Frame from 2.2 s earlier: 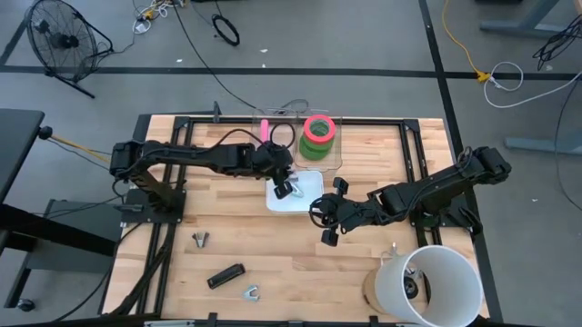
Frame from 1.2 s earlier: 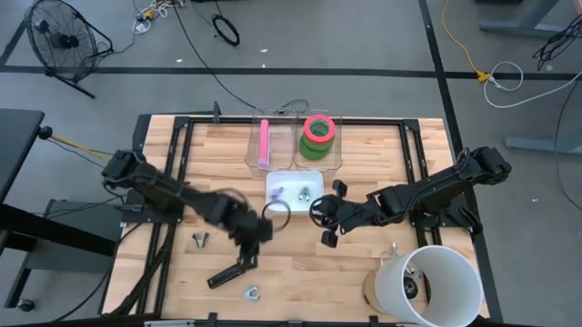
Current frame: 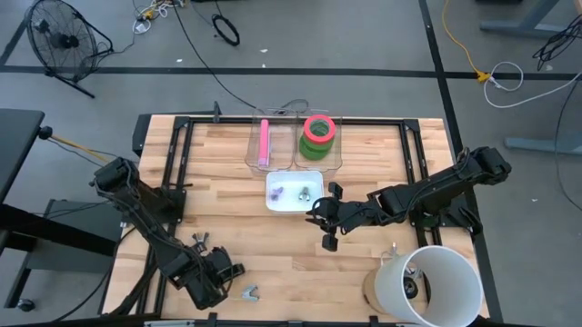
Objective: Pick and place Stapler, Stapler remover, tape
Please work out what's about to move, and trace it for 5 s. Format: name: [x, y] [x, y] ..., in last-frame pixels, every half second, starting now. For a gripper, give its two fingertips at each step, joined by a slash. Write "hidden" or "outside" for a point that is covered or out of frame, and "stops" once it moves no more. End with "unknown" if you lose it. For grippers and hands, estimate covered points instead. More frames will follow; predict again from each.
black stapler: [226, 275] [226, 275] [226, 276] [226, 276] [228, 277] [233, 276] [250, 246] [275, 188] [277, 144] [281, 138] [279, 139]
robot's left gripper: [216, 273]/[220, 283] [216, 274]/[221, 286] [217, 279]/[221, 292] [213, 274]/[217, 287] [213, 275]/[217, 286] [221, 280]/[224, 288] [234, 245]/[236, 254] [255, 184]/[258, 192] [267, 143]/[272, 149] [275, 147]/[280, 150] [273, 147]/[279, 149]

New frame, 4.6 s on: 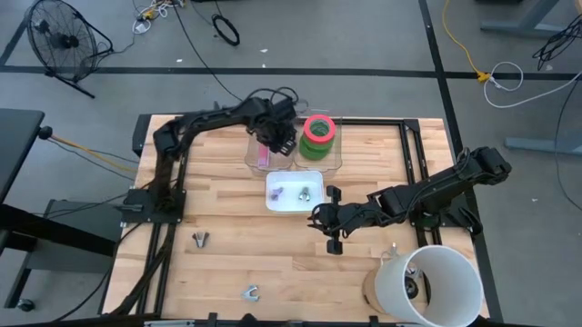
robot's left gripper: [274, 147]/[279, 150] [273, 147]/[279, 149] [273, 149]/[285, 153] [270, 149]/[282, 157] [245, 155]/[255, 165] [240, 190]/[245, 206] [225, 214]/[231, 230] [184, 226]/[195, 237] [185, 230]/[198, 236] [196, 234]/[207, 240] [205, 237]/[208, 239]

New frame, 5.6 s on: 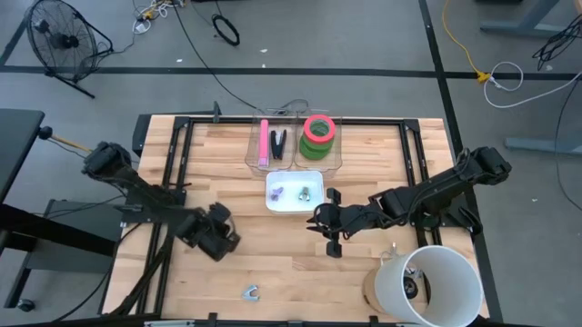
gray staple remover: hidden hidden hidden [294, 168] [295, 175] [299, 185] [305, 185] stops
robot's left gripper: [228, 228]/[229, 229] [266, 191]/[267, 193] [285, 161]/[287, 163] [290, 159]/[293, 162] [290, 162]/[293, 166] [289, 164]/[294, 171] [274, 207]/[277, 215] [252, 261]/[253, 272] [248, 284]/[249, 295] stops

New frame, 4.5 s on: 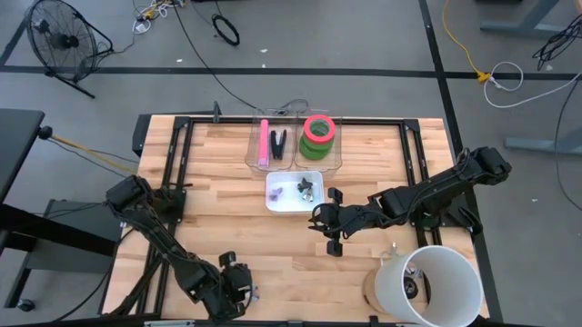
light blue staple remover: [251, 293] [251, 293] [251, 293] hidden hidden [284, 237] [292, 189] stops
robot's left gripper: [248, 280]/[250, 291] [249, 281]/[251, 291] [254, 285]/[255, 294] [254, 284]/[254, 288] [267, 275]/[267, 276] [287, 232]/[288, 234] [290, 185]/[292, 189] [290, 172]/[292, 176] [291, 174]/[293, 179] stops

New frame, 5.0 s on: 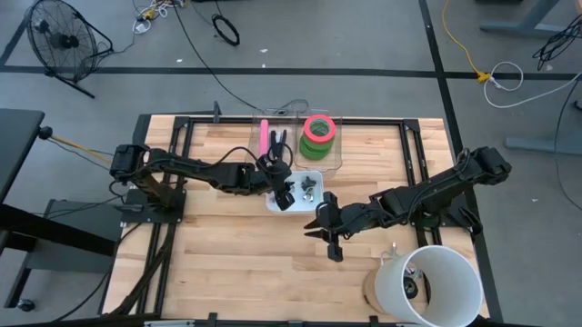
robot's left gripper: [290, 176]/[294, 183] [287, 162]/[291, 168] [269, 150]/[273, 157] [240, 169]/[241, 176] [230, 172]/[232, 178] [222, 159]/[223, 165] [222, 160]/[223, 166] [224, 169]/[224, 176] stops
robot's right gripper: [305, 234]/[305, 228] [304, 230]/[304, 224] [316, 220]/[316, 214] [323, 195]/[322, 189] [343, 194]/[342, 189] [356, 208]/[356, 204] [372, 178]/[371, 174] [377, 178]/[376, 173] [370, 182]/[370, 177] [365, 185]/[366, 180] [365, 185]/[366, 180]

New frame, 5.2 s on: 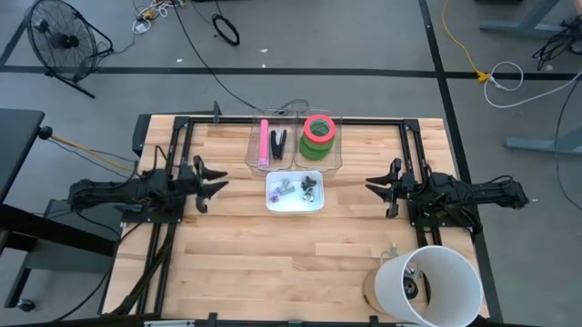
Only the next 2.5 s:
robot's left gripper: [227, 173]/[228, 181] [229, 191]/[228, 200] stops

